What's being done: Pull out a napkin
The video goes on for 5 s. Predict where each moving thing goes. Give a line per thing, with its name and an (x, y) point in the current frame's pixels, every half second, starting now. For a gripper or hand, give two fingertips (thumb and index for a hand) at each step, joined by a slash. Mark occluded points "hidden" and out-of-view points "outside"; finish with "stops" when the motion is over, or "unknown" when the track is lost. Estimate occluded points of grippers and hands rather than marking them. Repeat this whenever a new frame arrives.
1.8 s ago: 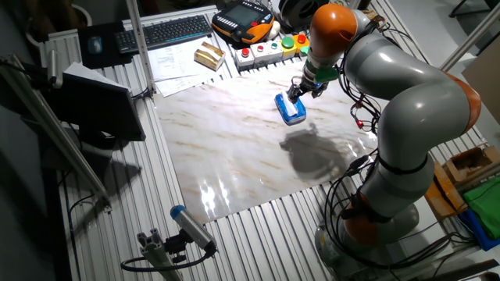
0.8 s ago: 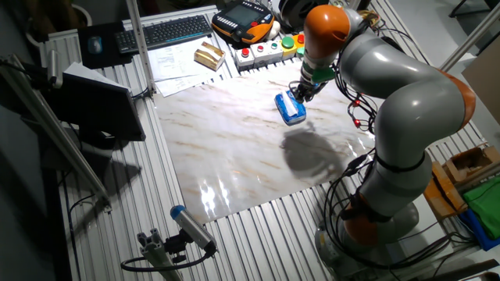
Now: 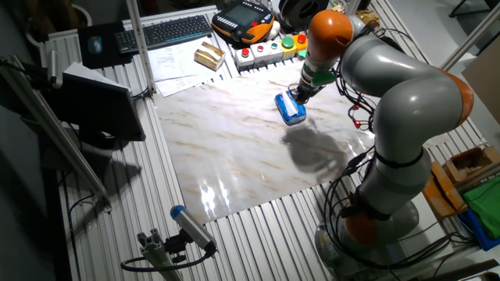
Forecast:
gripper: (299, 102)/(299, 102) (297, 103)/(297, 103) (293, 100)/(293, 100) (292, 100)/(292, 100) (292, 100)/(292, 100) (292, 100)/(292, 100) (293, 100)/(293, 100) (290, 99)/(290, 99) (286, 99)/(289, 98) stops

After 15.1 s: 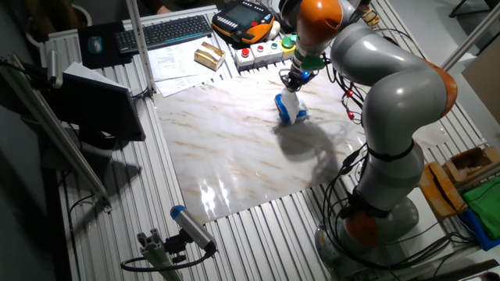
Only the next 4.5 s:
white napkin: (291, 105) (287, 106) (282, 110) (277, 114) (270, 118) (266, 122) (263, 124) stops
human hand: (171, 11)/(165, 13) (171, 11)/(165, 13) (171, 11)/(165, 13) (171, 11)/(165, 13) (171, 11)/(165, 13) (171, 11)/(165, 13) (171, 11)/(165, 13) (175, 9)/(170, 13) (181, 6)/(176, 12) (185, 4)/(181, 11)
gripper: (292, 90)/(292, 90) (287, 93)/(287, 93) (283, 96)/(283, 96) (281, 99)/(281, 99) (277, 102)/(280, 102) (276, 102)/(283, 101) (288, 95)/(291, 94) (298, 91)/(298, 91) stops

